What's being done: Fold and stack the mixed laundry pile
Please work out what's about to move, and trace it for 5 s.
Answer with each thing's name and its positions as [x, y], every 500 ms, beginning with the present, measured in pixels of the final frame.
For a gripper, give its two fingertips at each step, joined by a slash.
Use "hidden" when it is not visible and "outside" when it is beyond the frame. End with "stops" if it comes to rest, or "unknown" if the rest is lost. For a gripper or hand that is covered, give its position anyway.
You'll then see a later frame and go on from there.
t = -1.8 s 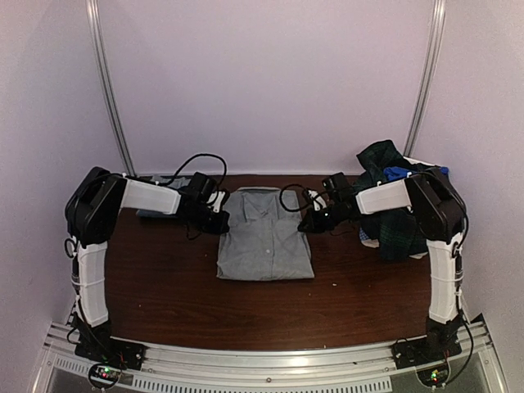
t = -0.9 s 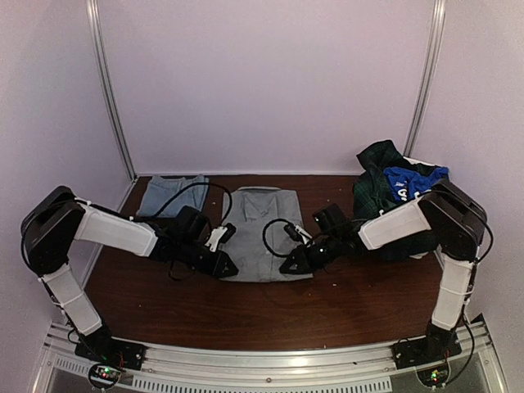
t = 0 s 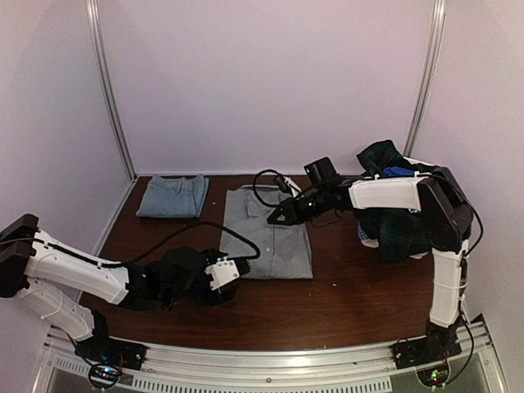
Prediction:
grey button-up shirt: [264, 235] [264, 235] [265, 238] [269, 254] [263, 275] [264, 271] [265, 267] [266, 264] [264, 263] stops
robot's left gripper: [226, 254]/[238, 283] [256, 262]/[256, 284] [259, 266]/[258, 269] [253, 282]/[253, 283] [249, 298]/[249, 300] [257, 263]/[256, 265] [262, 239]/[262, 240] [263, 233]/[262, 237] [233, 201]/[238, 216] [202, 225]/[216, 230] [218, 243]/[228, 243]
robot's right gripper: [268, 221]/[272, 221] [262, 235]/[266, 235] [263, 241]/[265, 241] [264, 269]/[267, 268] [275, 215]/[282, 213] [277, 236]/[281, 234] [274, 240]/[278, 239] [280, 233]/[286, 231] [297, 190]/[307, 188] [303, 227]/[314, 225] [301, 245]/[303, 245]

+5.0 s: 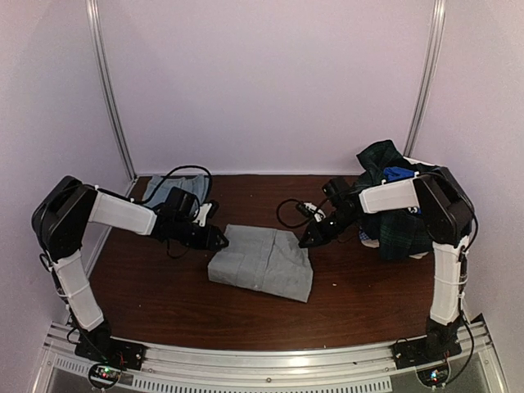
grey button-up shirt: [262, 262] [263, 260] [263, 259] [257, 248] [255, 250] [254, 251] [250, 247] [248, 245] [247, 245] [247, 245] [261, 246]
robot's left gripper: [219, 243]/[228, 243] [224, 233]/[235, 233] [234, 227]/[237, 227] [226, 212]/[227, 212] [227, 229]/[227, 229] [220, 216]/[220, 216] [219, 223]/[219, 223] [181, 184]/[208, 185] [208, 199]/[228, 204] [188, 227]/[206, 222] [191, 241]/[202, 238]
robot's right gripper: [301, 245]/[302, 245] [301, 241]/[301, 241] [302, 236]/[302, 236] [301, 222]/[301, 222] [295, 232]/[295, 232] [294, 213]/[294, 213] [290, 224]/[290, 224] [289, 187]/[311, 180] [278, 191]/[293, 191] [257, 238]/[271, 236] [275, 260]/[285, 255]

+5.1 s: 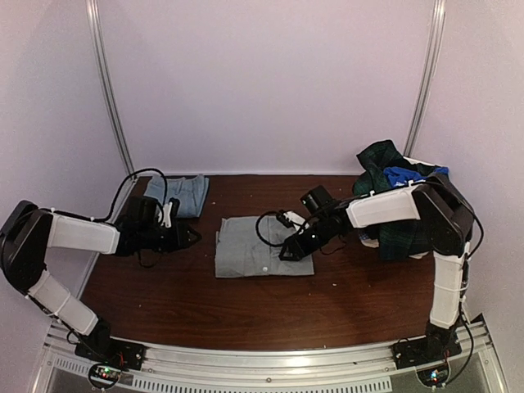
grey button-up shirt: [264, 246] [292, 242] [292, 242] [292, 242] [292, 242] [294, 241] [295, 240] [295, 240] [294, 240] stops
robot's left gripper: [190, 240]/[201, 237] [201, 242]/[206, 240] [218, 245]/[221, 243] [220, 242]/[224, 240] [221, 241]/[224, 239] [221, 242]/[225, 239] [219, 247]/[223, 242] [225, 244]/[229, 237] [240, 245]/[244, 241] [243, 241]/[243, 241] [243, 241]/[243, 241]
robot's right gripper: [282, 258]/[292, 252] [268, 214]/[279, 207] [256, 244]/[266, 237] [245, 238]/[255, 229] [254, 250]/[262, 241] [256, 249]/[264, 240] [260, 245]/[261, 245] [259, 241]/[260, 240] [258, 242]/[258, 242] [256, 242]/[256, 241] [253, 236]/[253, 236]

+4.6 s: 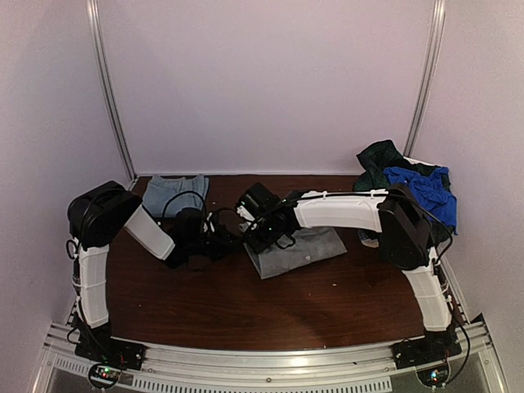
grey button-up shirt: [292, 241] [289, 241] [286, 242] [284, 242] [281, 242] [279, 242] [276, 242] [272, 242] [270, 243] [271, 244] [265, 248]
robot's left gripper: [243, 241]/[243, 241] [243, 241]/[243, 241] [243, 240]/[243, 240] [218, 249]/[223, 242] [226, 254]/[233, 246] [237, 253]/[239, 251] [239, 249]/[239, 249] [231, 253]/[236, 246] [195, 257]/[206, 248] [250, 222]/[263, 224] [235, 259]/[246, 259]
robot's right gripper: [256, 241]/[256, 241] [253, 238]/[253, 237] [248, 241]/[249, 241] [245, 243]/[246, 243] [244, 240]/[244, 240] [241, 240]/[242, 240] [239, 239]/[239, 239] [236, 240]/[237, 240] [223, 243]/[233, 244] [274, 209]/[280, 209] [279, 255]/[284, 254]

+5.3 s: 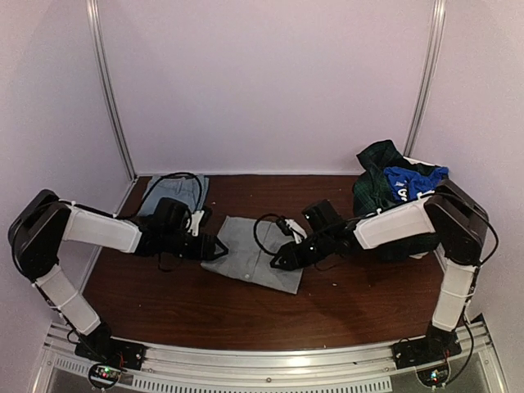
grey button-up shirt: [256, 254] [256, 254] [255, 253] [253, 253] [251, 252] [245, 253] [232, 253] [228, 252] [227, 250] [226, 248] [244, 255]
robot's left gripper: [214, 251]/[228, 251] [244, 249]/[255, 250] [224, 257]/[236, 257] [235, 231]/[252, 244] [227, 239]/[245, 251] [243, 250]/[260, 269] [249, 268]/[268, 289] [245, 259]/[264, 277] [249, 265]/[249, 265] [242, 270]/[242, 270] [279, 258]/[279, 258]
robot's right gripper: [272, 264]/[280, 263] [270, 224]/[278, 224] [275, 236]/[282, 237] [301, 243]/[309, 245] [291, 249]/[300, 253] [287, 241]/[287, 241] [264, 253]/[264, 253] [262, 256]/[262, 256] [261, 254]/[263, 256] [276, 227]/[285, 239] [298, 197]/[312, 206]

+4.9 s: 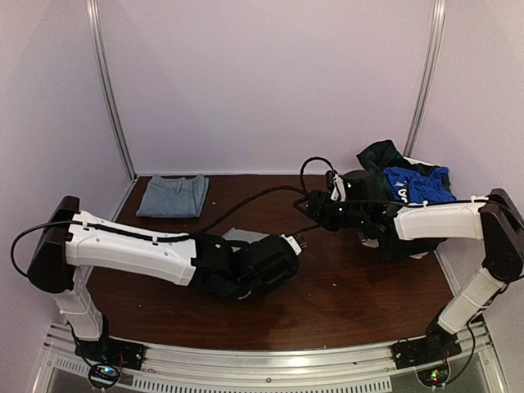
grey button-up shirt: [241, 256] [271, 243] [244, 268] [229, 273] [241, 276] [265, 285] [266, 286] [266, 286] [266, 285] [261, 282] [258, 278]
robot's left gripper: [270, 262]/[270, 262] [260, 199]/[260, 199] [197, 266]/[197, 266] [174, 253]/[190, 251] [191, 261]/[201, 262] [196, 266]/[211, 266] [217, 255]/[229, 257] [220, 264]/[231, 265] [227, 263]/[228, 263] [215, 257]/[215, 257] [209, 266]/[209, 266]
robot's right gripper: [295, 203]/[308, 213] [338, 143]/[362, 150] [322, 189]/[340, 190] [314, 234]/[325, 234] [295, 258]/[307, 259] [313, 254]/[326, 255] [317, 263]/[329, 264] [311, 270]/[317, 272] [311, 272]/[311, 272] [300, 252]/[300, 252] [295, 258]/[295, 258]

